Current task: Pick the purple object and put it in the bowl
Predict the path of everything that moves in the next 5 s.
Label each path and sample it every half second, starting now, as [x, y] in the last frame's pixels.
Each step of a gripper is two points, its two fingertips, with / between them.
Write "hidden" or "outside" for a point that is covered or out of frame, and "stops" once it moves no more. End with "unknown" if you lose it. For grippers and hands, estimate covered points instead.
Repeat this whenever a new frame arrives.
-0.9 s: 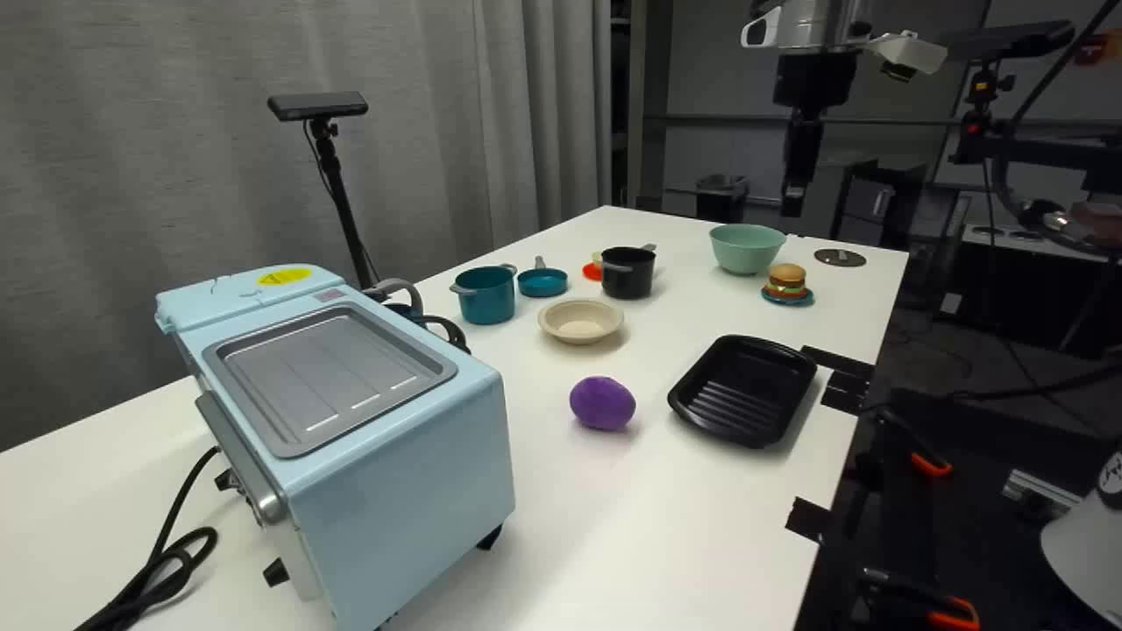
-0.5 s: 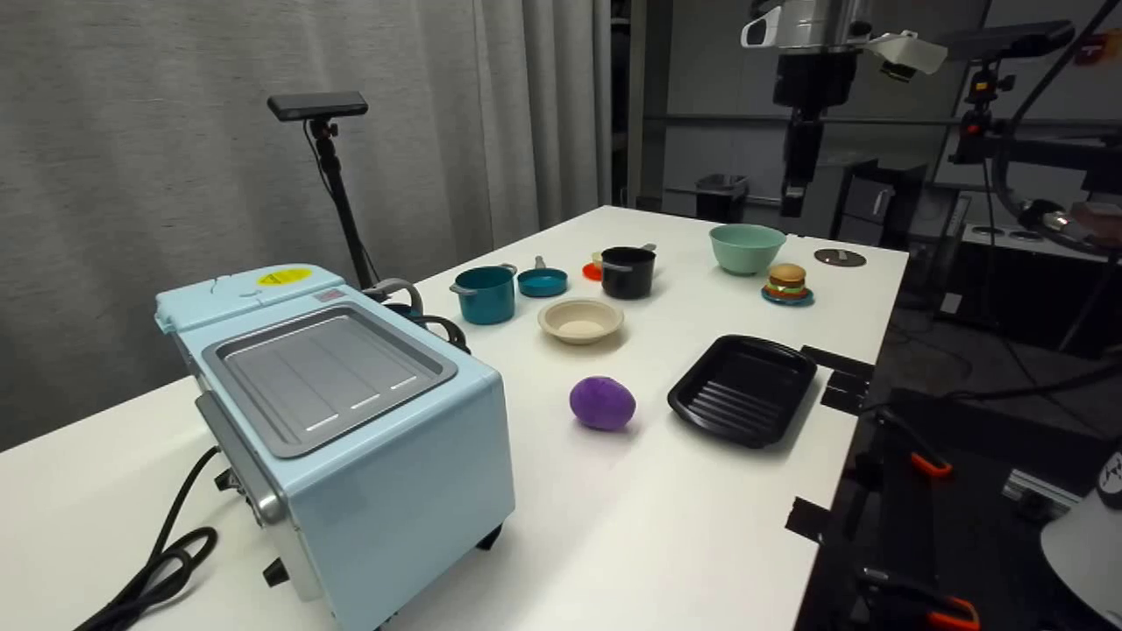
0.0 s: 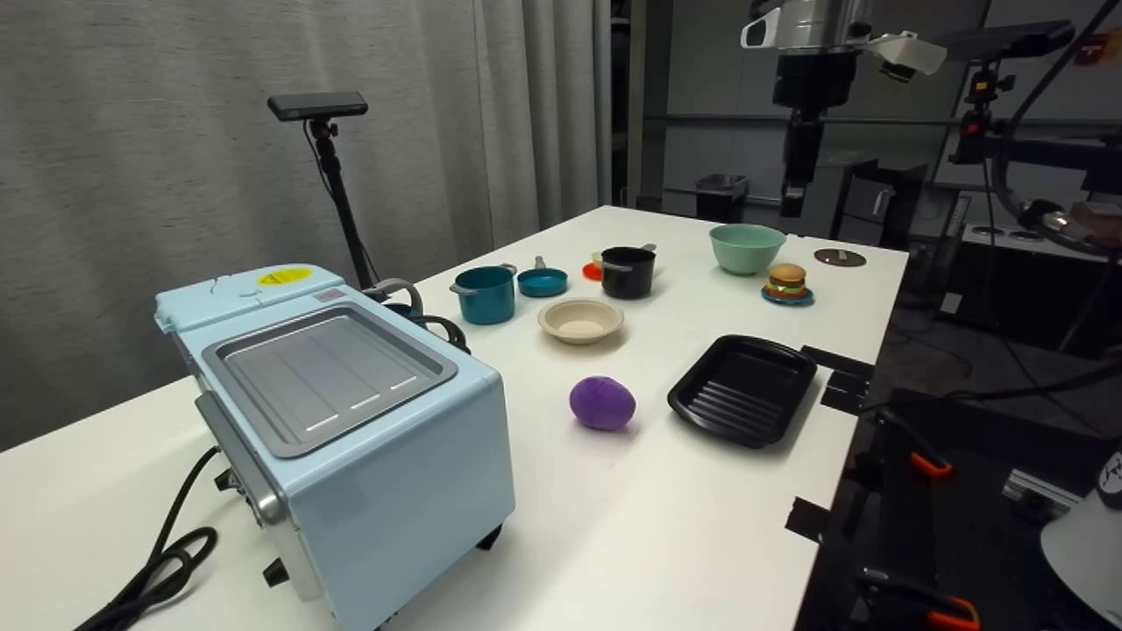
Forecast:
purple plush toy: [601, 403] [601, 403] [601, 403] [601, 403] [601, 403] [597, 403] [565, 346] [541, 258] [564, 236] [576, 255] [580, 283]
gripper: [789, 193]/[789, 214] [764, 222]/[763, 242] [697, 271]/[696, 293] [653, 324]/[651, 353] [618, 367]/[617, 402] [599, 397]/[598, 423] [568, 362]/[566, 372] [539, 259]/[534, 264] [566, 225]/[560, 229] [587, 281]/[581, 284] [585, 312]/[579, 316]

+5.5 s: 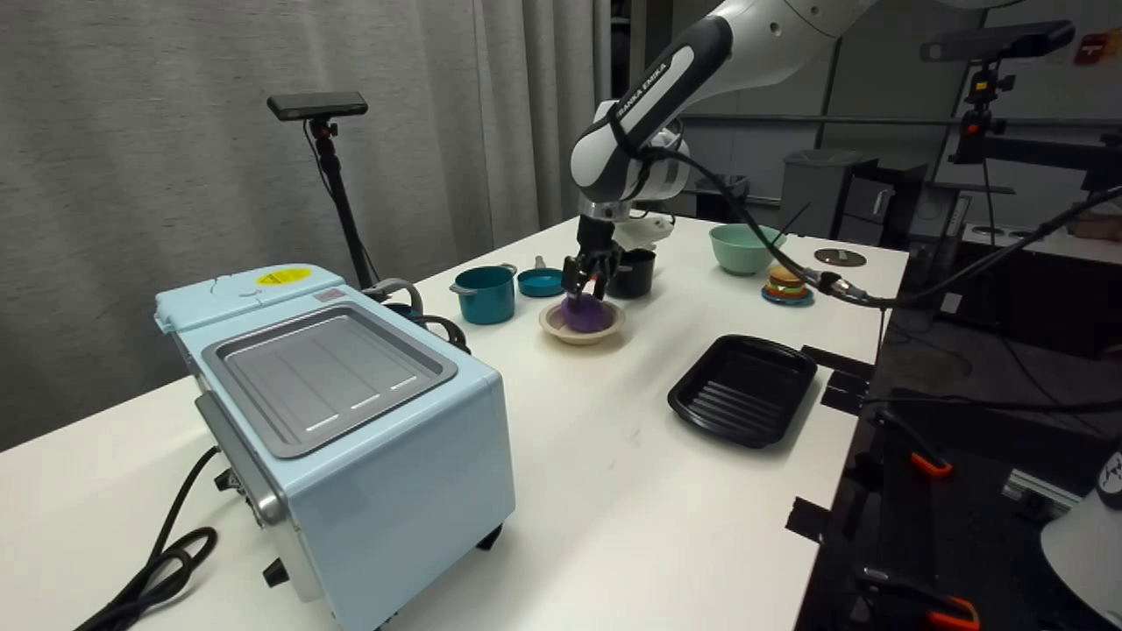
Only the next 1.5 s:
gripper: [598, 298]/[575, 308] [604, 258]/[576, 268] [617, 253]/[589, 262] [618, 254]/[589, 263]

